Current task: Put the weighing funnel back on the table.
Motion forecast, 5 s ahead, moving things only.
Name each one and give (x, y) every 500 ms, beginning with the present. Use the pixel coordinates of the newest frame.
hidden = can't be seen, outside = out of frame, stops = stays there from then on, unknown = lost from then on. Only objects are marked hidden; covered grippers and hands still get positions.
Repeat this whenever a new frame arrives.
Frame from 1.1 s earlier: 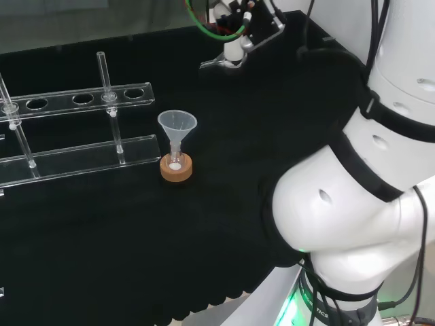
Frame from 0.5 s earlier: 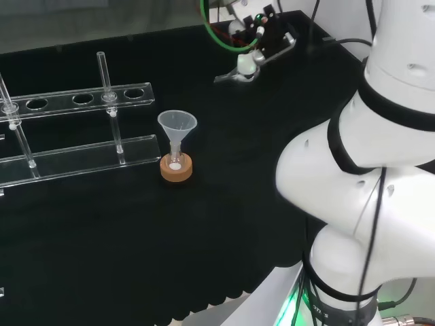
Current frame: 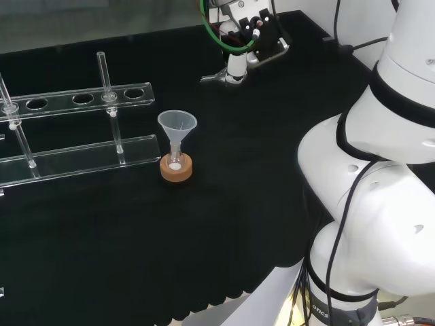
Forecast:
glass weighing funnel: (226, 77) (234, 75) (240, 81) (240, 89) (235, 97) (232, 105) (231, 110) (230, 113) (230, 117) (228, 119) (226, 121)
robot's hand: (239, 79) (249, 78) (253, 85) (252, 95) (247, 103) (245, 110) (243, 115) (244, 120) (241, 121) (240, 123) (238, 125)

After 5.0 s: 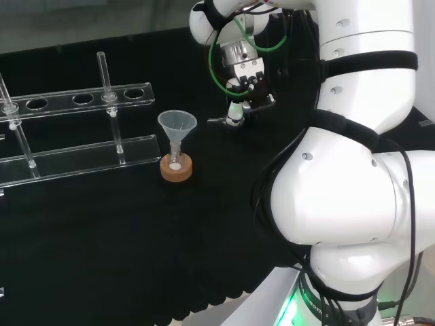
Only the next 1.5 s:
robot's hand: (238, 125) (235, 122) (233, 114) (234, 100)

